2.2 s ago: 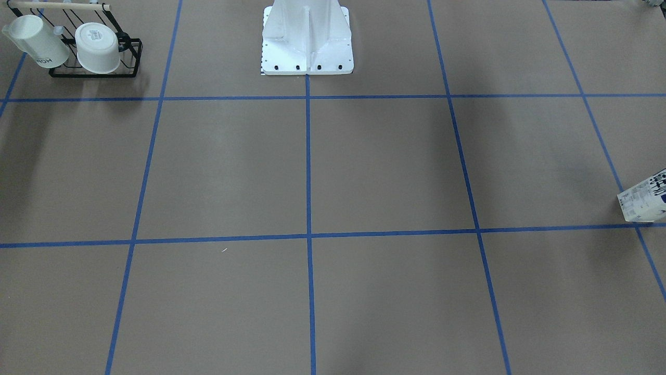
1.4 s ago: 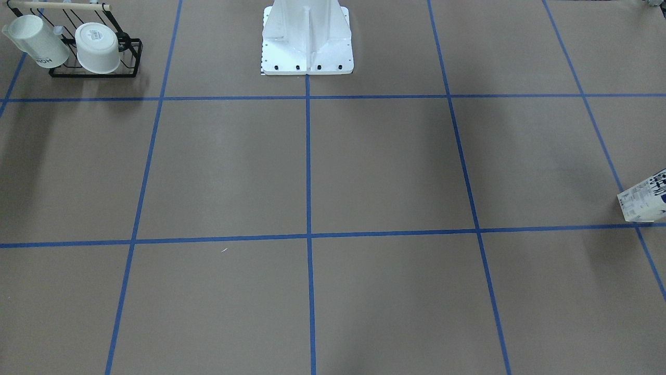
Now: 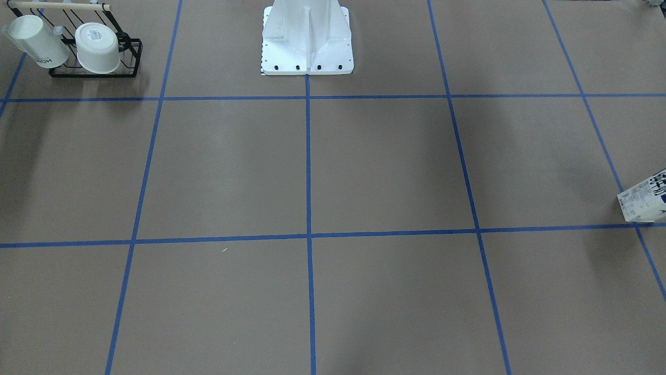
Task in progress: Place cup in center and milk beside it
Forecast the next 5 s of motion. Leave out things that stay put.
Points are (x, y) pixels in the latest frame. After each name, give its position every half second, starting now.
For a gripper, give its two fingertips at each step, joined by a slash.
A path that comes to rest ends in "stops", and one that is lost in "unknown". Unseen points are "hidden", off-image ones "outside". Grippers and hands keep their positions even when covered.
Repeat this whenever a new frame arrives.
white mug with grey interior: hidden hidden hidden hidden hidden hidden hidden hidden (28, 219) (125, 199) (246, 174)
robot's right gripper: outside outside outside outside outside outside outside outside outside (169, 195)/(167, 195) (266, 164)/(264, 163)

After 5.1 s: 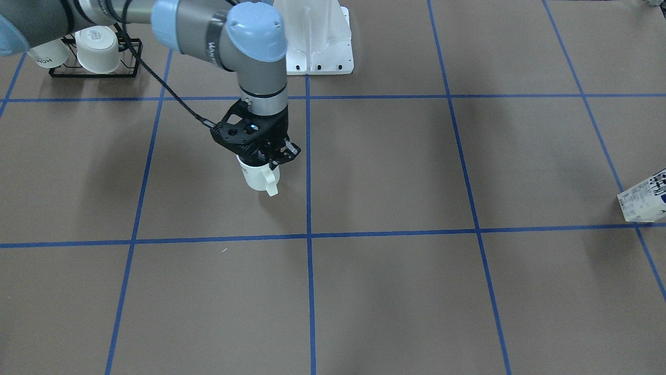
white mug with grey interior: (259, 171) (279, 168) (300, 165) (310, 163) stops
robot's right gripper: (274, 163)/(273, 162) (315, 161)/(313, 160) (320, 158)/(318, 157) (326, 158)/(321, 155) (325, 165)/(299, 152) (181, 212)/(129, 202) outside outside outside stops

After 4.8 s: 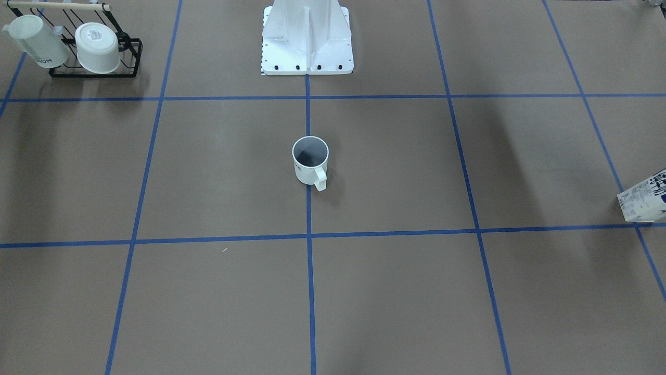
blue and white milk carton: (656, 196) (651, 193) (646, 190) (633, 185) (602, 179) (523, 172) (443, 166) (375, 159) (363, 153) (355, 150) (354, 152)
robot's left gripper: outside outside outside outside (638, 178)/(618, 175) (548, 184)/(526, 182) (435, 164)/(414, 164) (389, 146)/(368, 146) (372, 137)/(351, 137) (370, 136)/(347, 135) (383, 132)/(342, 130)

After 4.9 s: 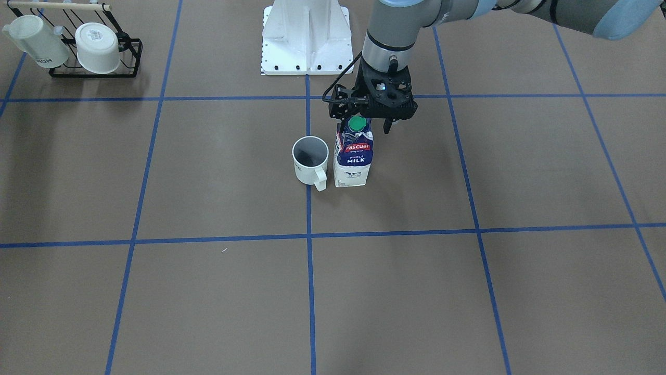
robot's left gripper: (382, 131)/(341, 130) (406, 141)/(363, 139) (524, 171)/(477, 163) outside/(638, 168) outside outside outside outside stops

